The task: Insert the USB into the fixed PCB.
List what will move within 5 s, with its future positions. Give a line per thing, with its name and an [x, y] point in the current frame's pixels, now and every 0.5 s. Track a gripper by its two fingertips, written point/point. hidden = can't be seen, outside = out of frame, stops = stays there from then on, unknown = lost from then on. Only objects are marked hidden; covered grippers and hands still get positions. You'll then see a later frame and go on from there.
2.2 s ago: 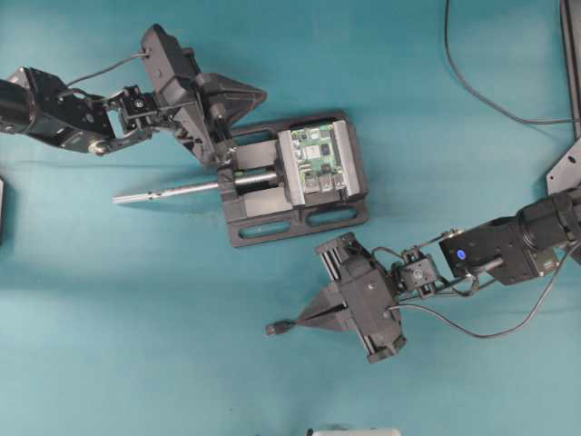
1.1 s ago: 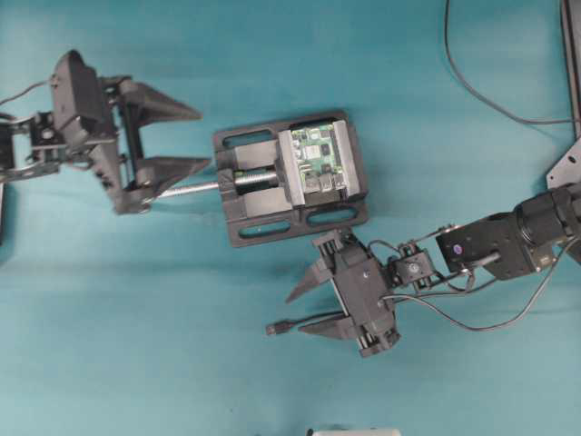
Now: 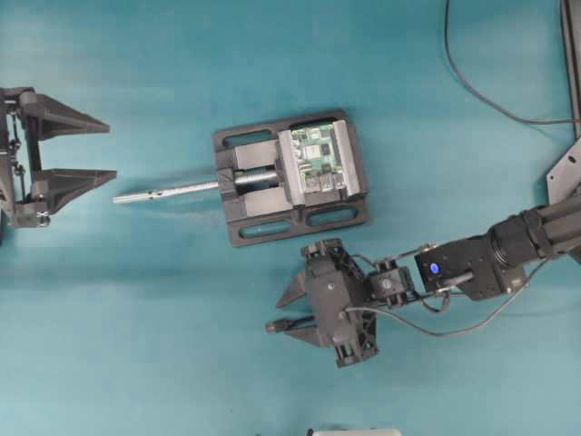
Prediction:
black USB cable plug: [279, 326] [279, 326] [279, 326] [279, 326] [287, 301] [309, 276] [325, 260] [339, 247] [350, 234] [347, 221] [344, 208]
robot's left gripper: [118, 121]/[123, 184] [107, 113]/[115, 175] [100, 121]/[109, 180] [68, 125]/[74, 186] stops
robot's right gripper: [291, 341]/[281, 305] [297, 348]/[289, 320] [300, 348]/[295, 332] [295, 343]/[291, 327] [297, 312]/[299, 295] [322, 283]/[331, 268] [348, 264]/[363, 255] [369, 248]/[385, 242] [359, 237]/[376, 234] [358, 229]/[374, 226] [356, 217]/[373, 215]

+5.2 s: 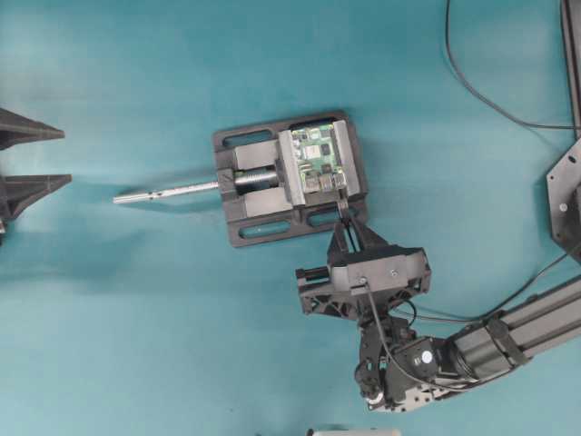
robot's right gripper: [354, 215]/[371, 213] [354, 209]/[371, 207] [354, 202]/[371, 200] [352, 200]/[368, 197] [349, 197]/[366, 195] [349, 193]/[366, 191] [348, 189]/[364, 187] [347, 188]/[364, 186] [342, 188]/[359, 186] [340, 185]/[357, 184] [349, 177]/[366, 175]

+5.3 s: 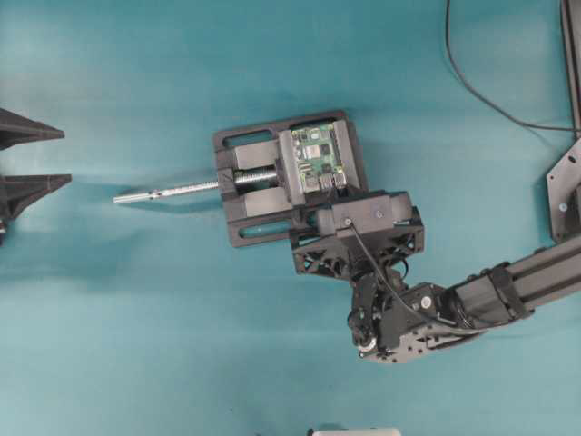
robot's right gripper: [347, 174]/[364, 172] [347, 174]/[364, 171] [343, 177]/[360, 174] [339, 182]/[367, 178] [339, 201]/[368, 196] [349, 193]/[380, 182] [387, 151]/[414, 132] [437, 105]/[452, 80] [492, 137]/[502, 111] [490, 157]/[496, 129] [489, 179]/[491, 151]

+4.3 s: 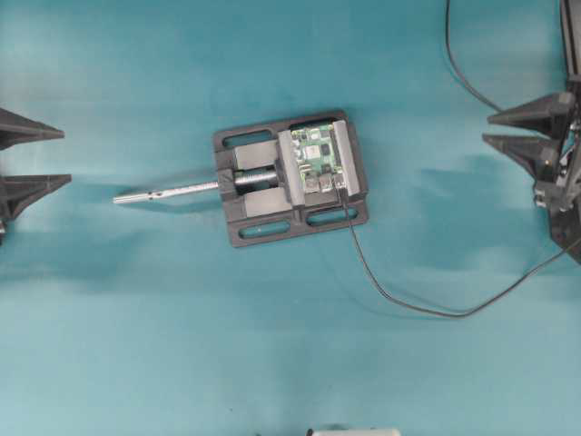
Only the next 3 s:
robot's right gripper: [493, 139]/[502, 113] [489, 181]/[491, 152] [489, 183]/[490, 152] [490, 195]/[490, 164] [490, 189]/[490, 158] stops

